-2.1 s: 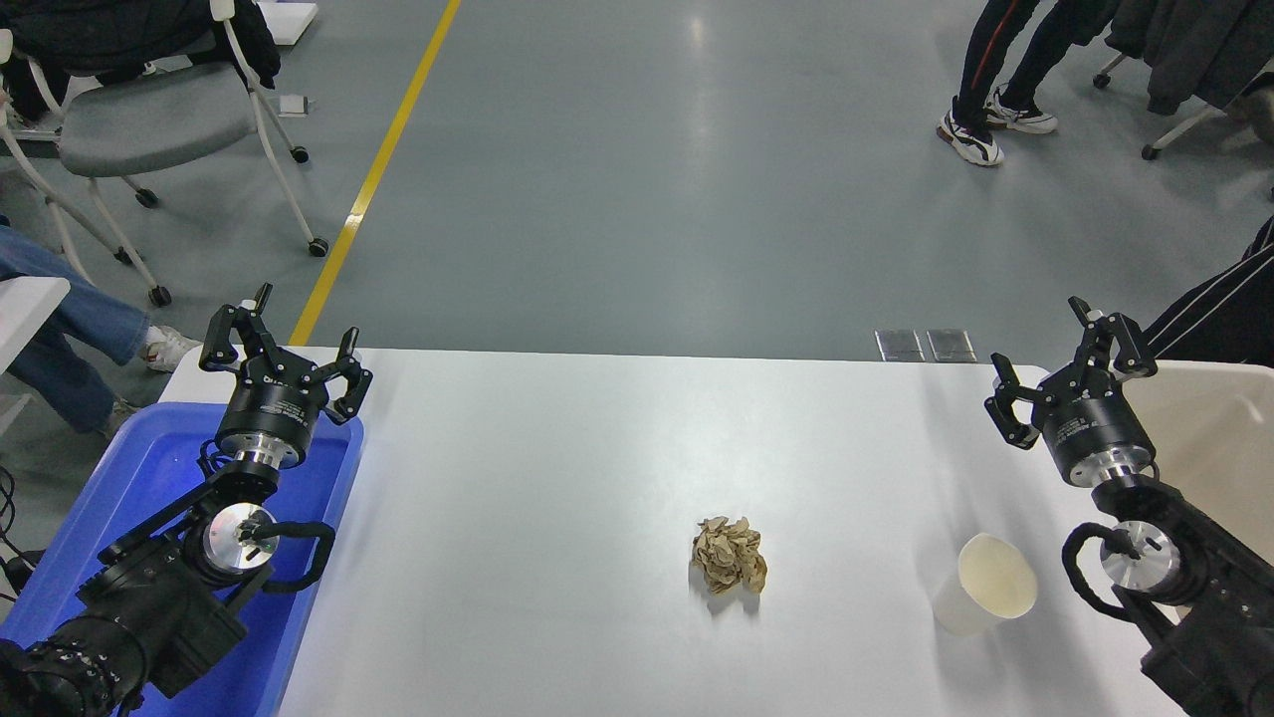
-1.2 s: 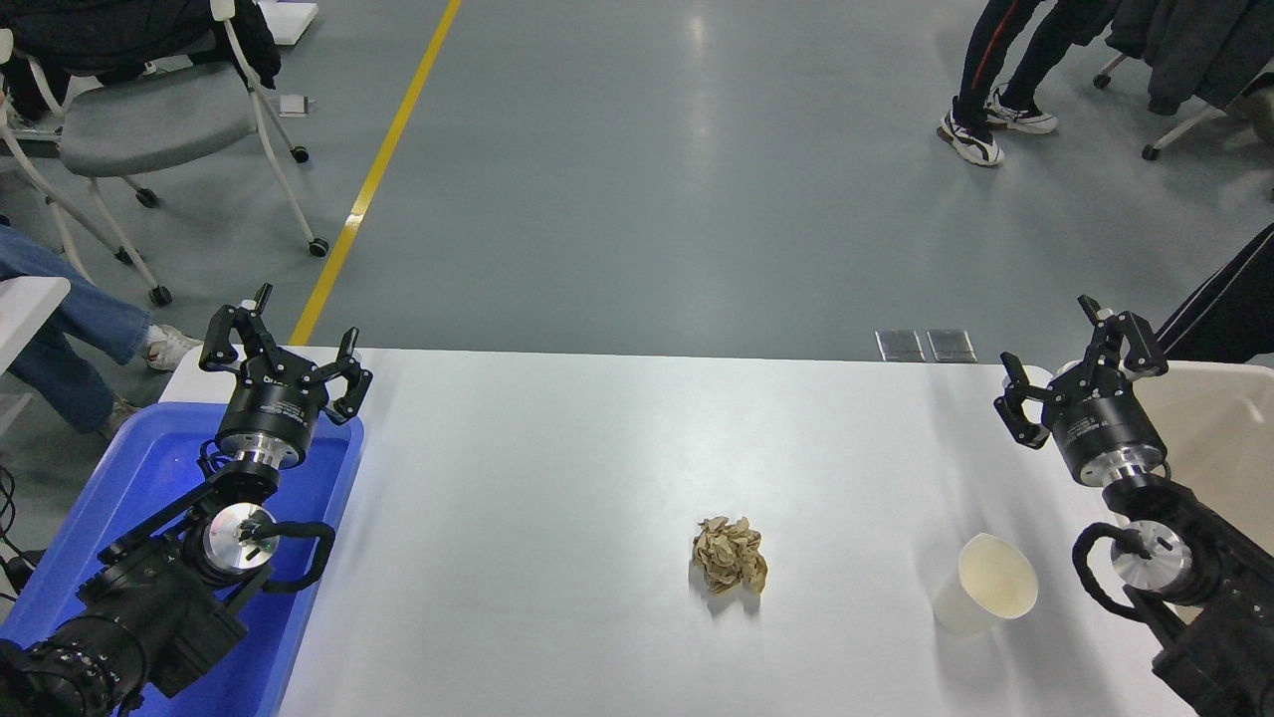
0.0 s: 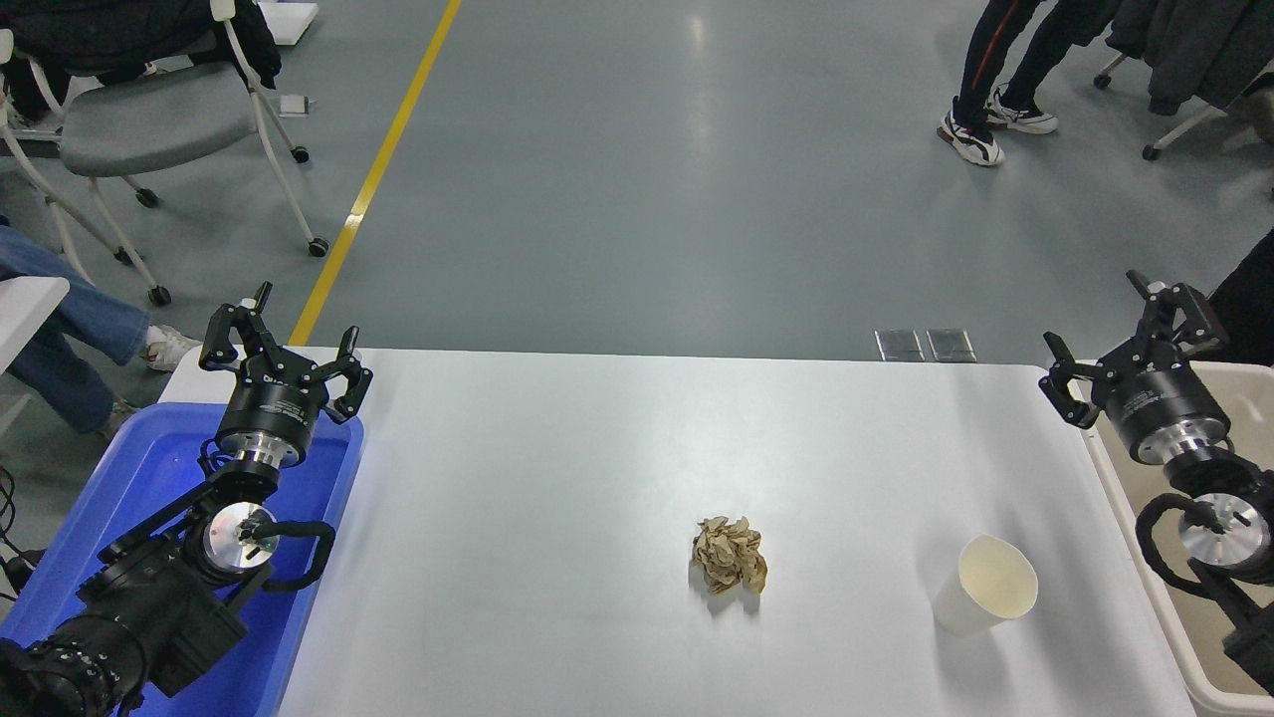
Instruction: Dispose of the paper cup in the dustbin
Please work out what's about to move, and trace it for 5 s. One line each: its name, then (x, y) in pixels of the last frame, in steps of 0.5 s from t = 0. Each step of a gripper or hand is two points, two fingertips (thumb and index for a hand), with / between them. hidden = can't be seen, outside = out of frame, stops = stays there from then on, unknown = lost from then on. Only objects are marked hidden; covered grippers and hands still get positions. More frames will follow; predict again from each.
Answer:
white paper cup: (985, 584) (985, 584) (985, 584) (985, 584) (985, 584) (985, 584) (985, 584) (985, 584) (987, 580) (982, 570) (997, 529)
right gripper: (1049, 335)/(1131, 273) (1000, 333)/(1036, 249) (935, 379)/(901, 321) (879, 461)/(870, 441) (913, 536)/(903, 519) (966, 565)/(954, 546) (995, 577)/(982, 556) (1012, 584)/(999, 563) (1017, 586)/(1005, 565) (1014, 573)/(1002, 553) (1028, 525)/(1017, 510)

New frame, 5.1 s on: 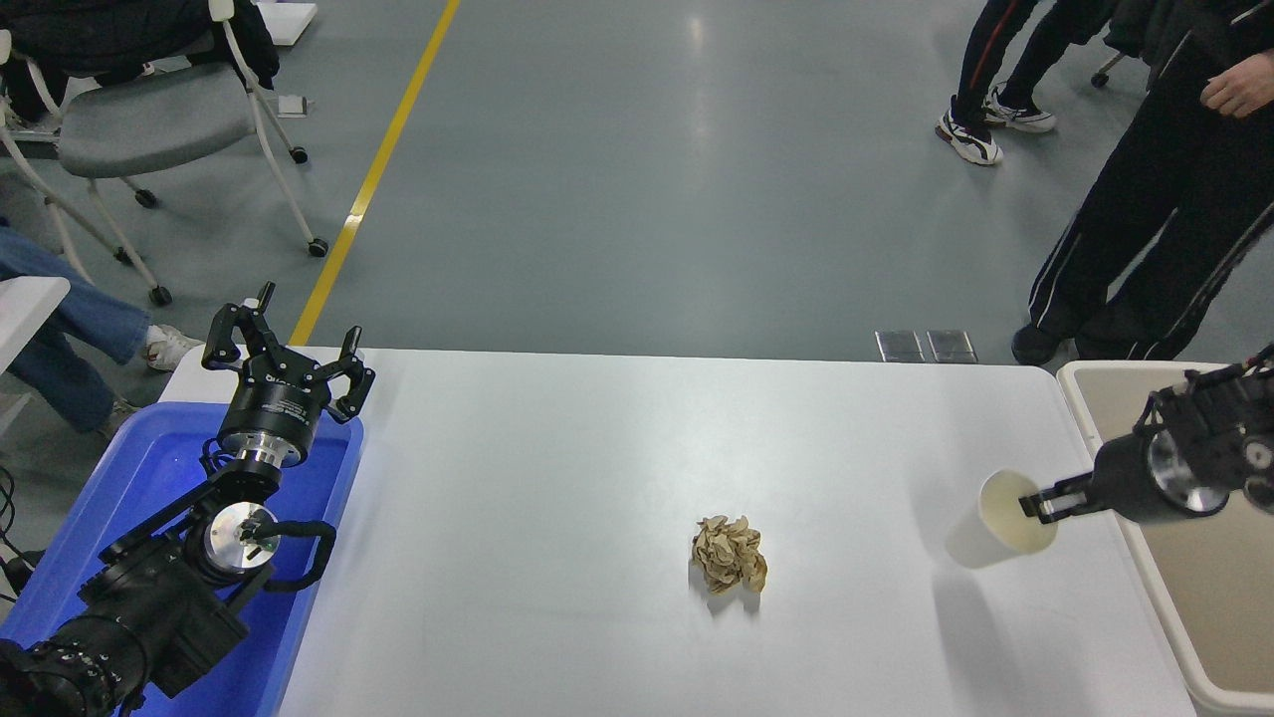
white paper cup: (1001, 520) (1059, 417) (1107, 381) (1201, 340) (1261, 336) hidden hidden (1270, 494) (1268, 502) hidden hidden
right gripper: (1031, 514)/(1021, 500) (1096, 409)/(1086, 395) (1144, 376)/(1136, 361) (1252, 341)/(1247, 326) outside outside outside outside outside outside outside

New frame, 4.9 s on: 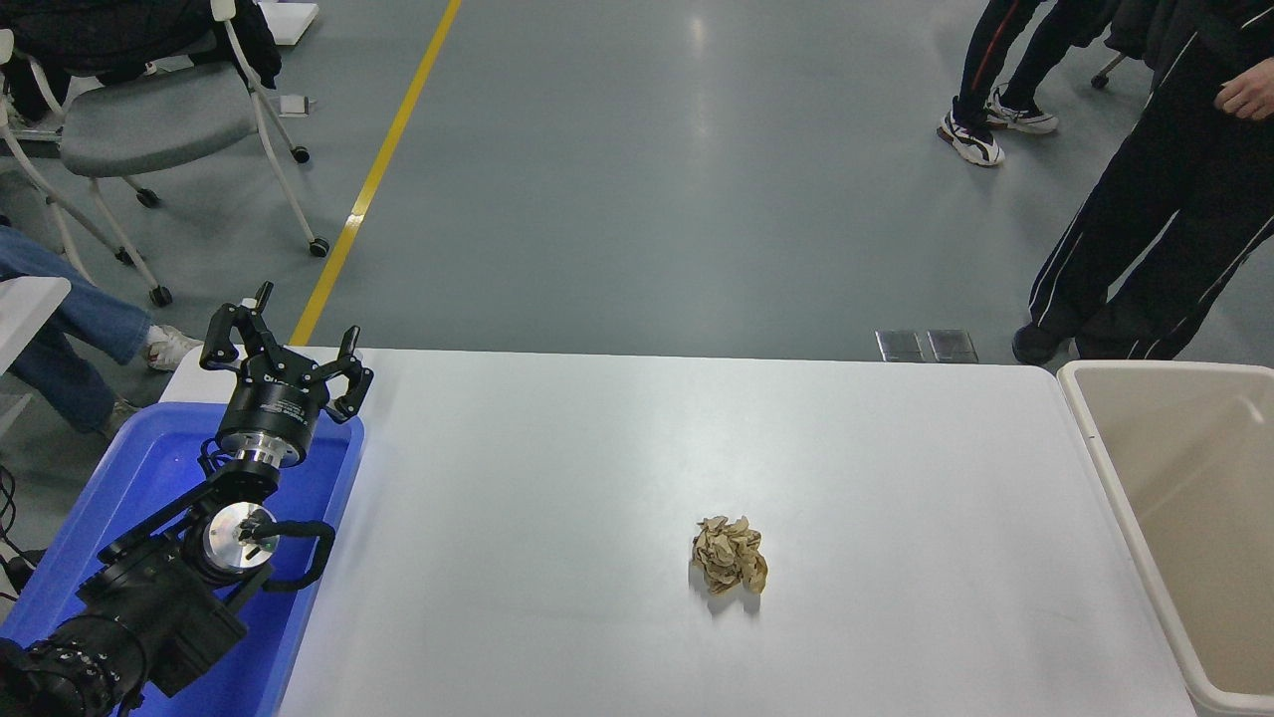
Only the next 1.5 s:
right gripper: outside (1235, 493)/(1253, 447) (1125, 358)/(1213, 298) (1043, 358)/(1125, 305)
bystander's hand: (1222, 88)/(1216, 106) (1241, 95)/(1233, 114) (1258, 110)/(1250, 131) outside

